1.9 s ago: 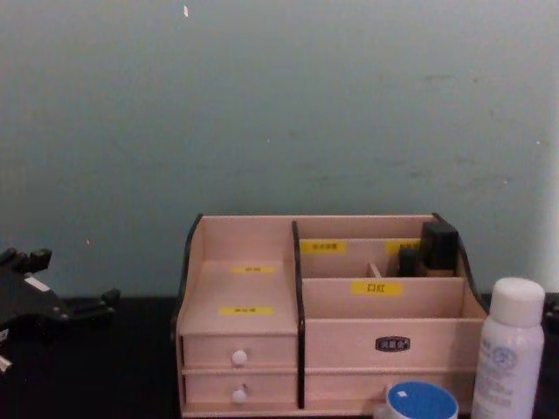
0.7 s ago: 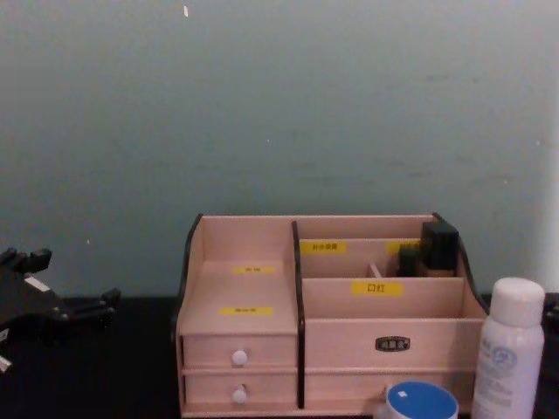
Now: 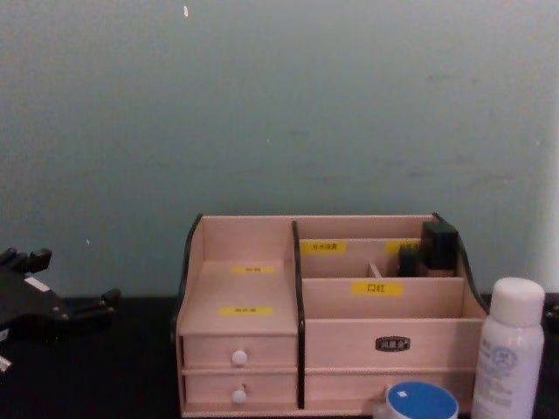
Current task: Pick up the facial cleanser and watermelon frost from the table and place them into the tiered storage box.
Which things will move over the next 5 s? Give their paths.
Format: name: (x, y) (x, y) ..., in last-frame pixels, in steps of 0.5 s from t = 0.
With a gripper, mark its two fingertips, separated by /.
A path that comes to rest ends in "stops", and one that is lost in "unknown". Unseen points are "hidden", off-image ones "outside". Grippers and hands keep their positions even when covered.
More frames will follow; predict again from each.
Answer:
white spray bottle: (509, 358) (509, 358) (509, 358) (509, 358) (509, 358) (509, 358) (509, 358) (509, 358) (509, 358) (510, 358) (506, 345)
robot's right gripper: (545, 302)/outside (545, 302)/outside (545, 302)/outside outside outside (526, 384)/outside (490, 359)/(552, 330) (477, 361)/(538, 333) (478, 361)/(539, 333) (488, 355)/(526, 337) (490, 352)/(526, 335)

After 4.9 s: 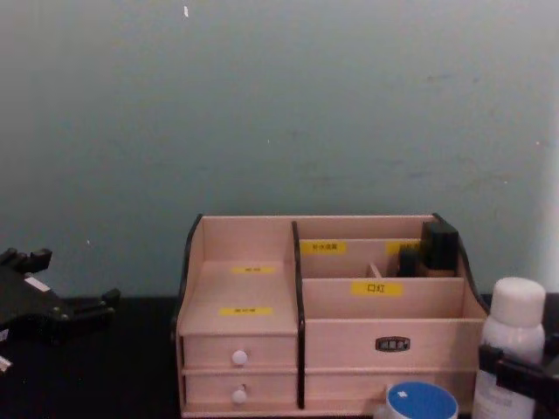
white spray bottle: (510, 358) (491, 293) (472, 228) (419, 186) (370, 183) (358, 193) (352, 208) (350, 233) (349, 246) (349, 250) (349, 253)
robot's right gripper: (489, 354)/(525, 338) (509, 296)/(544, 283) (478, 200)/(512, 191) (393, 166)/(426, 157) (351, 170)/(383, 163) (342, 176)/(373, 169) (334, 191)/(365, 183) (332, 221)/(362, 213) (332, 237)/(362, 228) (330, 237)/(365, 227) (322, 239)/(374, 224)

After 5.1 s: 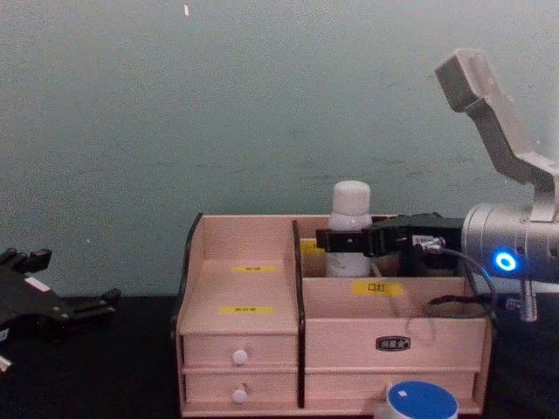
clear jar with blue lid: (418, 416) (418, 416) (418, 416) (418, 416) (418, 416) (418, 416) (418, 416) (418, 416) (416, 417) (410, 399) (403, 377)
robot's right gripper: (322, 239)/(374, 224) (347, 212)/(400, 200) (392, 293)/(440, 268) (419, 392)/(463, 352) outside/(465, 381) outside/(453, 384) outside/(433, 381) outside/(432, 391) outside/(430, 392) outside/(426, 395) (389, 393)/(420, 362)

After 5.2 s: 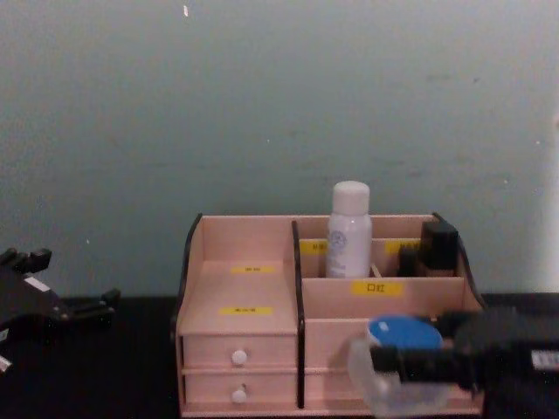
clear jar with blue lid: (400, 368) (336, 267) (279, 220) (261, 239) (250, 252) (249, 259) (248, 265) stops
robot's right gripper: (378, 354)/(410, 325) (313, 253)/(347, 231) (256, 206)/(292, 190) (229, 220)/(265, 206) (226, 243)/(263, 230) (222, 253)/(258, 239) (222, 254)/(260, 239) (216, 255)/(266, 236) (221, 204)/(273, 189) (328, 143)/(383, 134) (453, 179)/(513, 170)

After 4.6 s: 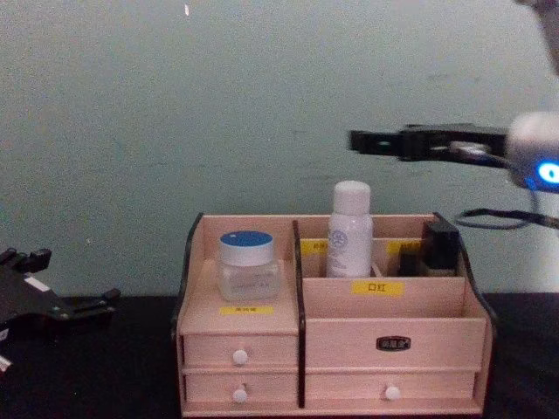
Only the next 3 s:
robot's right gripper: (359, 141)/(415, 133) (468, 194)/(529, 185) (497, 262)/(557, 254) (498, 285)/outside stops

